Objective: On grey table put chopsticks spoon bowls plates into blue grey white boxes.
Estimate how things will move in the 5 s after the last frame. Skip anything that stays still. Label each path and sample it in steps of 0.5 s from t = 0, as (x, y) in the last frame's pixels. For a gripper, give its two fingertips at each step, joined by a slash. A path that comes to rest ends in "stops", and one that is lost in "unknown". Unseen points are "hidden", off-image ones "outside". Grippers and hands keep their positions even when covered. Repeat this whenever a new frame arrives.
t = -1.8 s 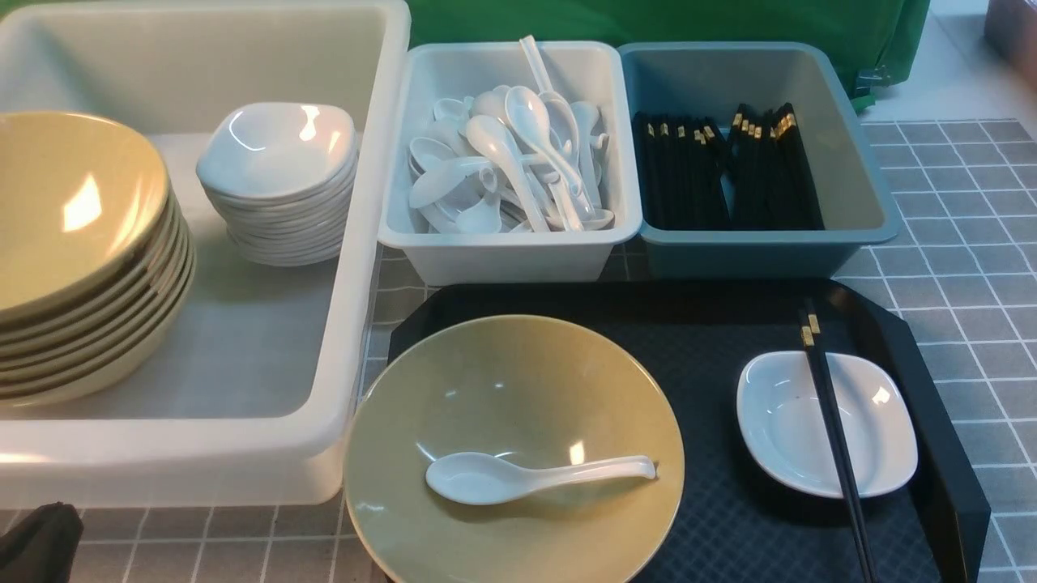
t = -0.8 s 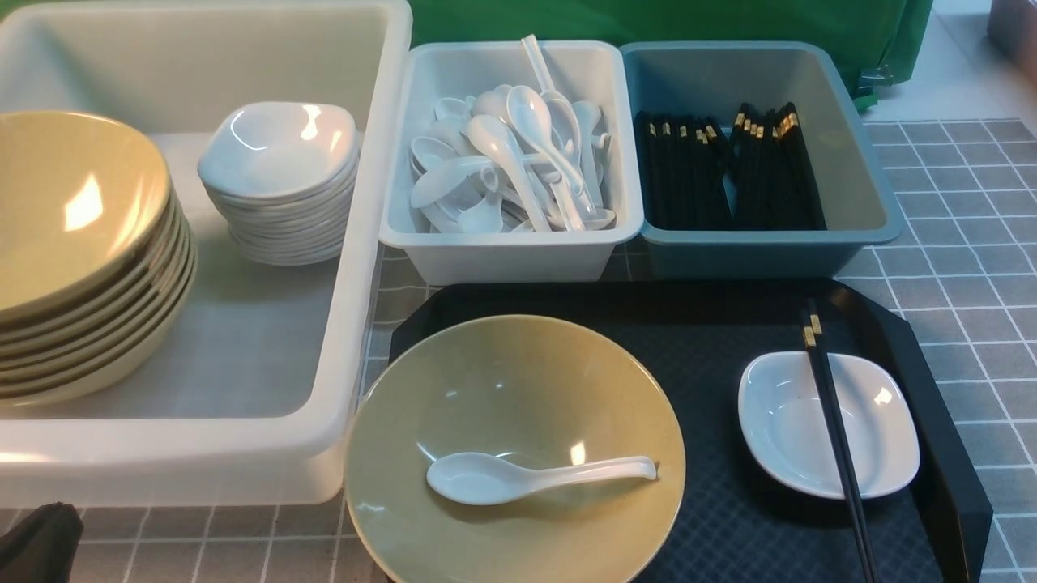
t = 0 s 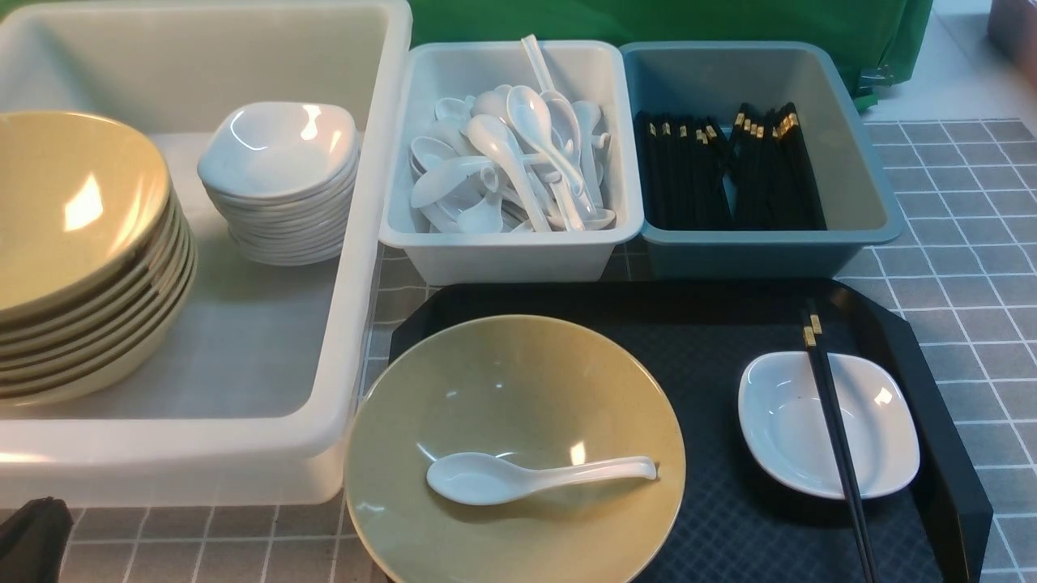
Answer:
black chopsticks with gold bands: (838, 441) (838, 441) (838, 441) (838, 441) (838, 441) (838, 441) (840, 441) (841, 436) (843, 419) (824, 330) (798, 229)
robot's left gripper: (52, 519)/(53, 519) (85, 507)/(85, 506) (95, 466)/(95, 466) (45, 377)/(46, 377) (98, 361)/(99, 361) (364, 296)/(364, 297) (571, 330)/(571, 330) (576, 334)/(577, 334) (576, 333)/(576, 334) (533, 142)/(534, 142) (587, 63)/(587, 63)
robot's right gripper: outside outside outside outside outside (932, 411)/(937, 407) (828, 439)/(878, 418) (808, 443)/(854, 427) (815, 409)/(832, 404) (783, 169)/(800, 164) (747, 32)/(762, 31)

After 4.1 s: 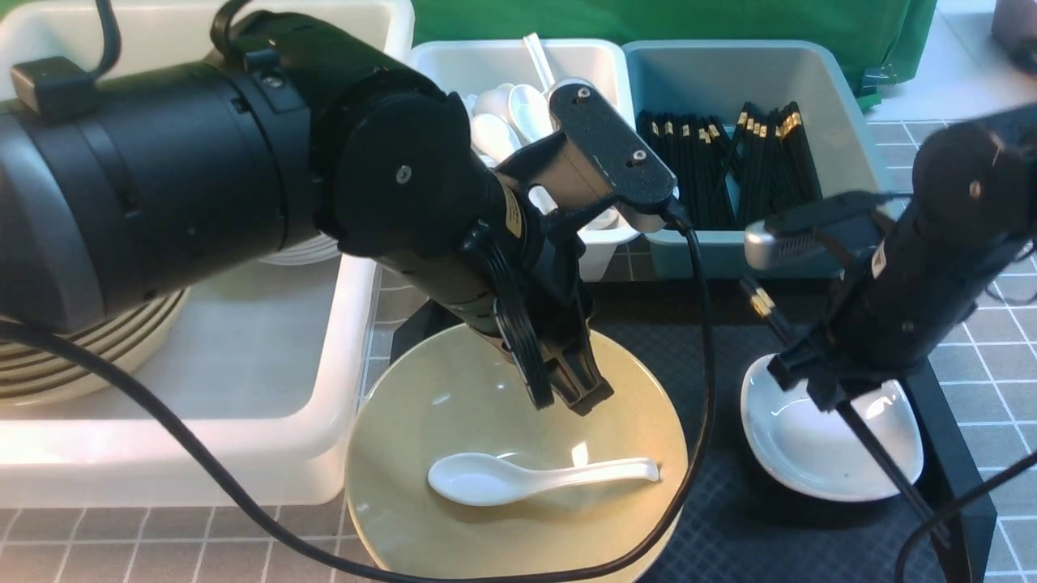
black chopsticks with gold bands: (844, 410) (819, 309) (793, 209) (778, 149) hidden hidden hidden hidden (739, 175) stops
white soup spoon: (535, 478) (535, 478) (535, 478) (535, 478) (535, 478) (532, 421) (524, 279) (517, 137) (514, 54) (525, 84) (535, 122)
robot's left gripper: (573, 334)/(573, 334) (562, 88)/(563, 88) (586, 63)/(586, 64) (528, 61)/(528, 61) (311, 244)/(311, 245) (260, 422)/(261, 422) (270, 405)/(271, 405) (226, 253)/(227, 253) (351, 172)/(351, 172) (368, 148)/(372, 149) (440, 212)/(479, 245)
robot's right gripper: (816, 399)/(833, 393) (771, 109)/(787, 104) (744, 62)/(759, 61) (749, 120)/(798, 110) (613, 131)/(661, 97) (638, 481)/(639, 414) (604, 528)/(601, 478) (594, 319)/(596, 299) (550, 53)/(565, 42) (550, 132)/(594, 111) (597, 39)/(657, 3)

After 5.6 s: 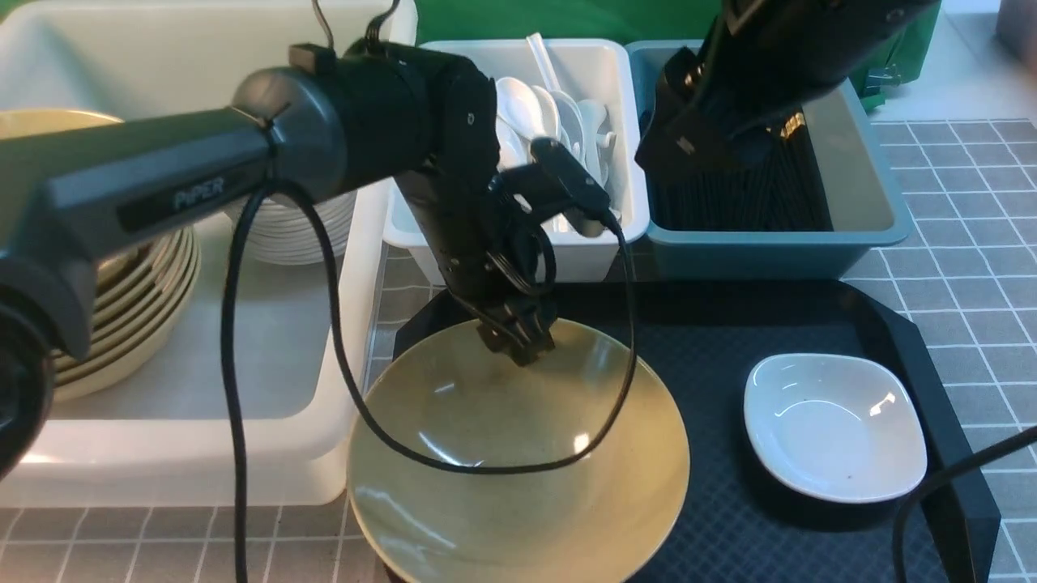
large tan bowl: (515, 453) (604, 458) (355, 138) (86, 155) (22, 183) (17, 195) stops
small white square dish: (830, 424) (830, 424) (830, 424) (830, 424) (830, 424) (830, 424) (830, 424) (830, 424) (830, 424) (841, 437) (682, 183)
robot's left gripper: (508, 317)/(529, 351) (538, 352)/(540, 354) (188, 27)/(190, 27) outside outside outside (301, 183)/(371, 199) (620, 382)/(681, 416) (736, 387)/(794, 415) (774, 398)/(790, 405) (620, 112)/(622, 113)
robot's right gripper: (650, 168)/(705, 113) (657, 169)/(705, 117) (727, 80)/(730, 76) (712, 86)/(716, 81) (710, 142)/(713, 138) (708, 152)/(712, 147) (726, 169)/(731, 163) (1020, 373)/(1029, 365) outside outside (1006, 447)/(1016, 437)

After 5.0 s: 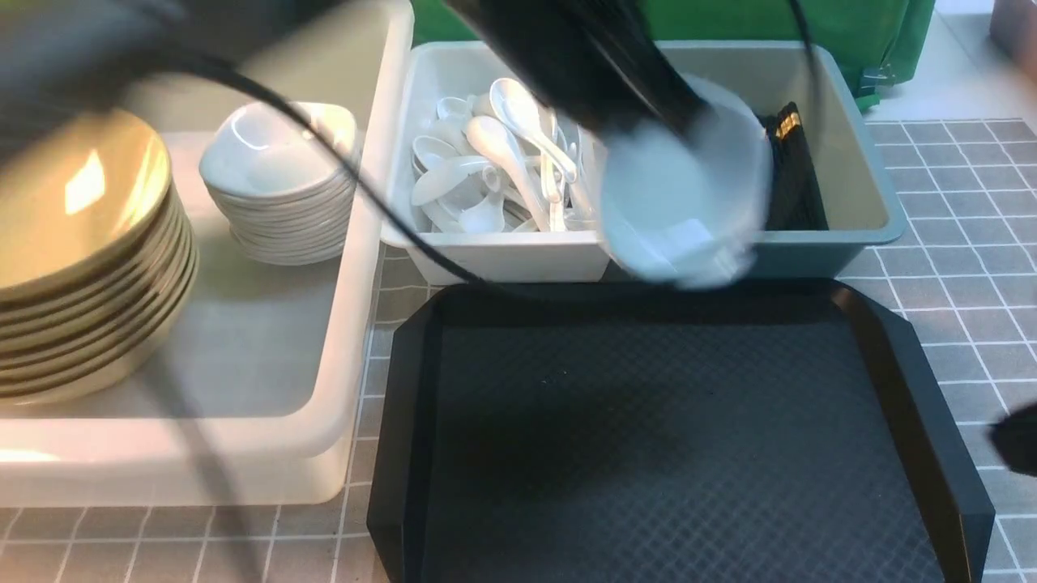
small white square dish: (682, 183) (220, 6) (261, 71) (283, 115) (279, 127) (274, 139) stops
robot's left gripper: (620, 112)/(622, 113) outside (233, 78)/(234, 79) (207, 74)/(250, 91) outside outside outside (15, 496)/(15, 496) stops
robot's right gripper: (1006, 447)/(1016, 437) (717, 427)/(723, 415) (696, 437)/(702, 426) (693, 436)/(699, 425) (678, 410)/(684, 399) (672, 375)/(680, 362) (764, 259)/(775, 243) (862, 289)/(875, 269) (860, 326)/(873, 304) outside outside

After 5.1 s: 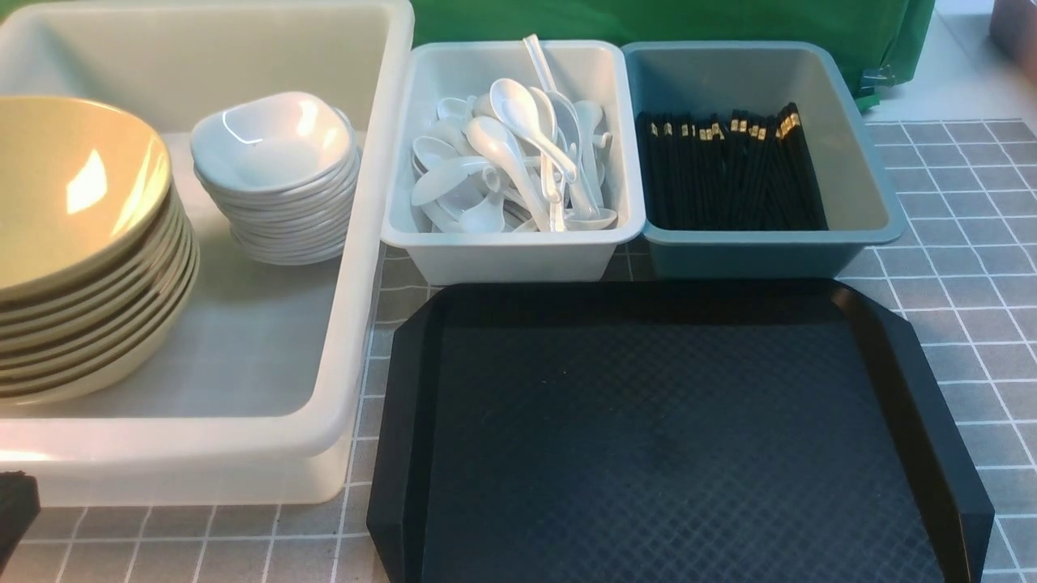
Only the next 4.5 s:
robot's left gripper: (16, 497)/(16, 497) (16, 497)/(16, 497) (16, 497)/(16, 497) outside (24, 475)/(24, 475) (61, 524)/(61, 524) stops

